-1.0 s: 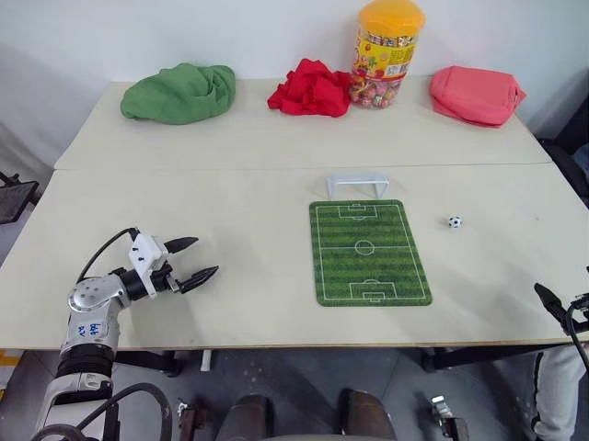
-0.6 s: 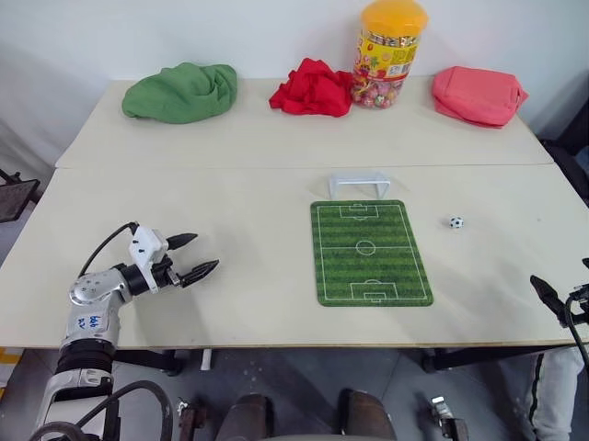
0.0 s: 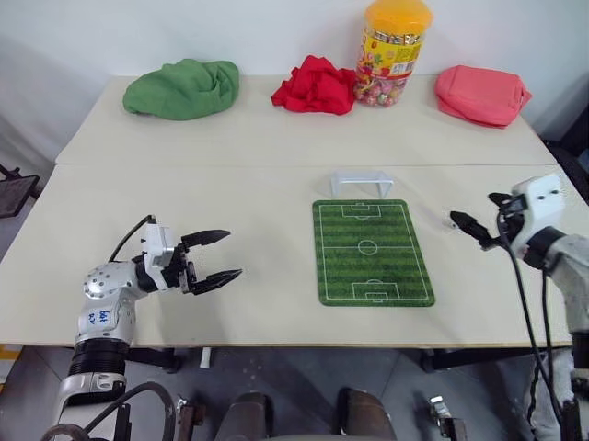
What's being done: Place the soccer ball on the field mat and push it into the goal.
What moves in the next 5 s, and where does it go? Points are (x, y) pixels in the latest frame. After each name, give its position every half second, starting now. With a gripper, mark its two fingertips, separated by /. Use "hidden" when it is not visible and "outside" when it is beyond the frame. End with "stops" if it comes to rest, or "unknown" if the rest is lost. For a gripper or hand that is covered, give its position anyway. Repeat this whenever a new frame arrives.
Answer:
small black and white soccer ball: (457, 222) (457, 222) (456, 223) (423, 227) (375, 288) (374, 288) (372, 288) (371, 288) (374, 288) (374, 289) (365, 245)
left gripper: (231, 232)/(243, 270) (218, 249)/(231, 289) (217, 246)/(231, 286) (236, 249)/(243, 292) (246, 273)/(247, 318) (250, 275)/(253, 321) (252, 271)/(255, 317) (254, 268)/(258, 314) (257, 267)/(260, 313) (260, 269)/(260, 315) (255, 263)/(256, 309)
right gripper: (450, 212)/(488, 196) (432, 223)/(465, 209) (437, 223)/(449, 217) (410, 232)/(417, 220) (364, 295)/(364, 280) (364, 295)/(364, 280) (362, 297)/(361, 278) (359, 300)/(358, 276) (375, 294)/(375, 284) (373, 306)/(373, 302) (369, 264)/(369, 260)

